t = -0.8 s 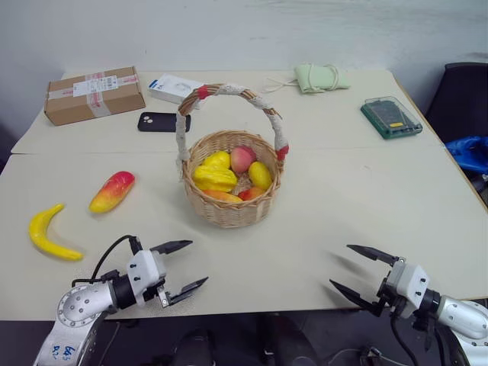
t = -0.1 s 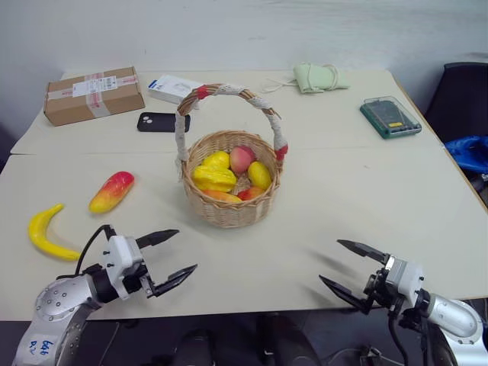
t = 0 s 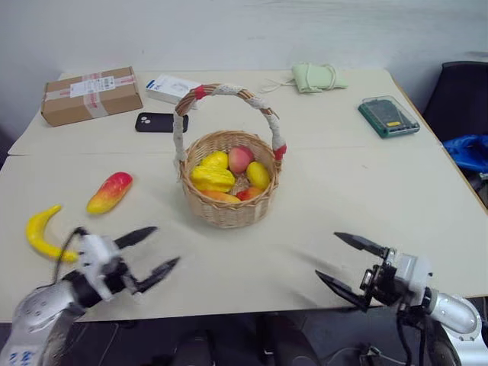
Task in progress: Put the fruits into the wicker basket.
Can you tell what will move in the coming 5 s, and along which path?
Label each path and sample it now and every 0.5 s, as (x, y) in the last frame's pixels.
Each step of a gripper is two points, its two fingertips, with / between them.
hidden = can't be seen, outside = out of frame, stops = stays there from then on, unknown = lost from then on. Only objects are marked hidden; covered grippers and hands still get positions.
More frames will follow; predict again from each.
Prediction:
yellow banana: (47, 235) (47, 235) (47, 235) (32, 235) (103, 203) (230, 156) (234, 168) (233, 177) (233, 177) (228, 176) (227, 175)
red and yellow mango: (111, 192) (111, 192) (111, 192) (111, 192) (111, 192) (111, 192) (111, 192) (111, 192) (111, 192) (96, 194) (95, 186)
wicker basket: (232, 169) (232, 169) (232, 169) (232, 169) (232, 169) (232, 169) (232, 169) (232, 169) (232, 169) (220, 169) (217, 169)
left gripper: (158, 227)/(180, 257) (6, 292)/(44, 274) (4, 245)/(41, 227) (16, 245)/(35, 237) (94, 210)/(105, 213) (210, 155)/(223, 167) (196, 160)/(209, 178) (72, 214)/(96, 222) (39, 199)/(71, 203) (91, 187)/(111, 195) (97, 184)/(111, 194)
right gripper: (334, 233)/(315, 270) (310, 217)/(291, 265) (294, 217)/(279, 264) (304, 209)/(286, 254) (332, 207)/(308, 246) (377, 207)/(342, 239) (375, 193)/(339, 223) (327, 183)/(301, 222) (304, 183)/(282, 225) (325, 189)/(301, 225) (334, 188)/(308, 223)

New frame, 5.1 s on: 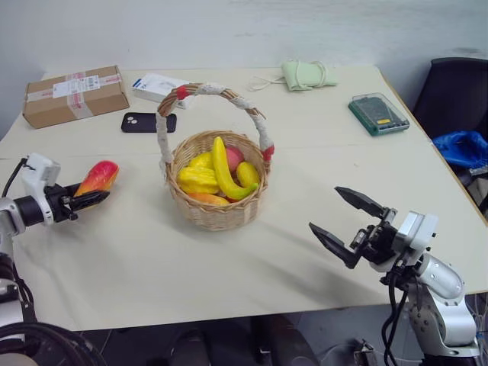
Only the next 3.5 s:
yellow banana: (227, 175) (227, 175) (227, 175) (227, 175) (228, 178) (341, 152) (403, 165) (413, 172)
red and yellow mango: (95, 184) (154, 183) (212, 181) (206, 182) (207, 186) (311, 150) (377, 153) (387, 158)
wicker basket: (217, 169) (217, 169) (217, 169) (217, 169) (217, 174) (335, 142) (396, 154) (406, 161)
left gripper: (96, 183)/(110, 193) (144, 164)/(159, 184) (193, 145)/(207, 175) (115, 167)/(129, 196) (119, 175)/(131, 204) (178, 172)/(184, 204) (205, 163)/(208, 196) (189, 182)/(195, 213)
right gripper: (335, 188)/(309, 223) (342, 172)/(313, 205) (348, 156)/(317, 187) (280, 138)/(266, 167) (253, 153)/(250, 165) (373, 141)/(368, 146) (458, 157)/(424, 160) (474, 206)/(436, 231)

